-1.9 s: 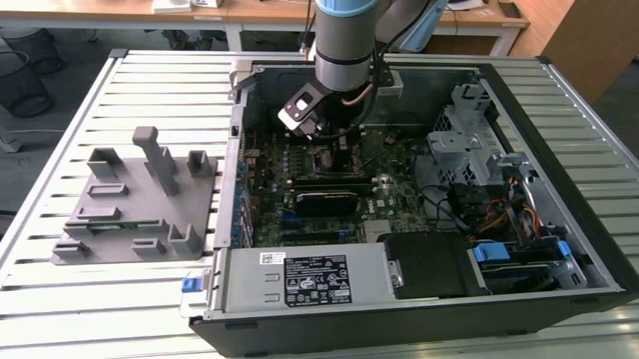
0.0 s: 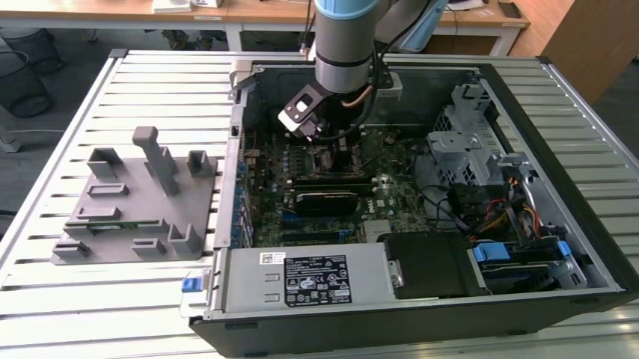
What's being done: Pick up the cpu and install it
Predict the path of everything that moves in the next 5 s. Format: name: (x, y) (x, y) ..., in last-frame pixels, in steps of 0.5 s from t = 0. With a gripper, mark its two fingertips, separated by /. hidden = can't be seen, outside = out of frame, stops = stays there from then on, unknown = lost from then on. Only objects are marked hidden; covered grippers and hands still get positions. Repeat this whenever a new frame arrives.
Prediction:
gripper: (335, 173)/(333, 156) (335, 174)/(332, 154) (336, 173)/(333, 153) (336, 169)/(333, 152) (335, 164)/(334, 155) (335, 159)/(335, 157) stops

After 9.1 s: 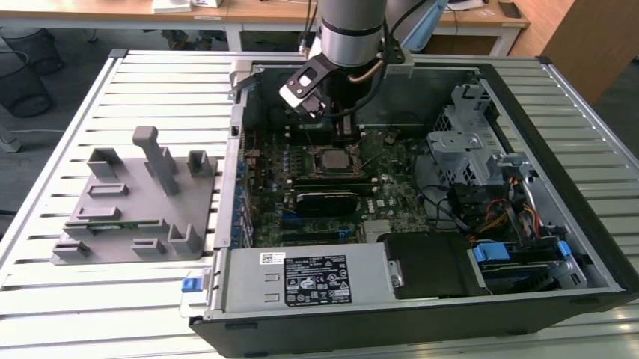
gripper: (338, 150)/(337, 149) (338, 150)/(338, 149) (339, 146)/(339, 146) (340, 142)/(339, 141) (340, 144)/(340, 144) (341, 147)/(341, 147) (344, 144)/(344, 143) (345, 138)/(345, 137) (352, 137)/(352, 136) (359, 137)/(359, 136) (367, 137)/(367, 137)

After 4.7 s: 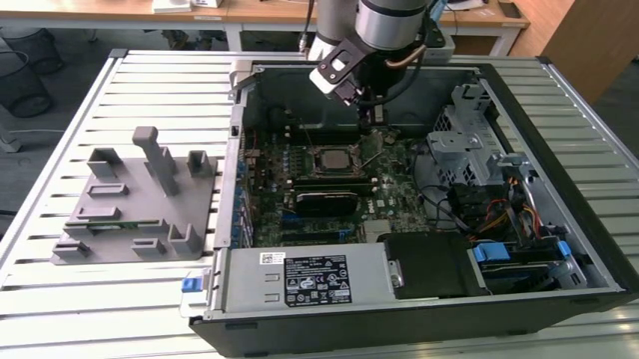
gripper: (362, 137)/(362, 137) (369, 137)/(369, 137) (374, 138)/(374, 137) (376, 138)/(376, 138) (378, 139)/(378, 138) (382, 138)/(382, 138) (384, 139)/(384, 138) (386, 139)/(386, 139) (389, 141)/(388, 140) stops

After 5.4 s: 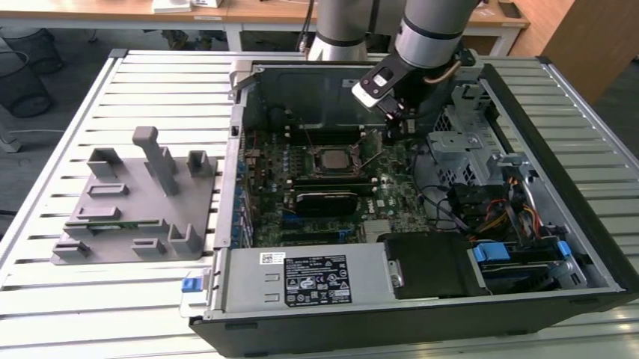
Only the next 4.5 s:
metal CPU socket retention frame: (367, 150) (366, 149) (365, 148) (363, 147) (361, 146) (359, 146) stops
gripper: (387, 145)/(386, 145) (383, 145)/(383, 145) (379, 145)/(379, 145) (376, 145)/(376, 145) (373, 146)/(373, 145) (370, 146)/(370, 146) (369, 147)/(369, 146) (368, 147)/(368, 147) stops

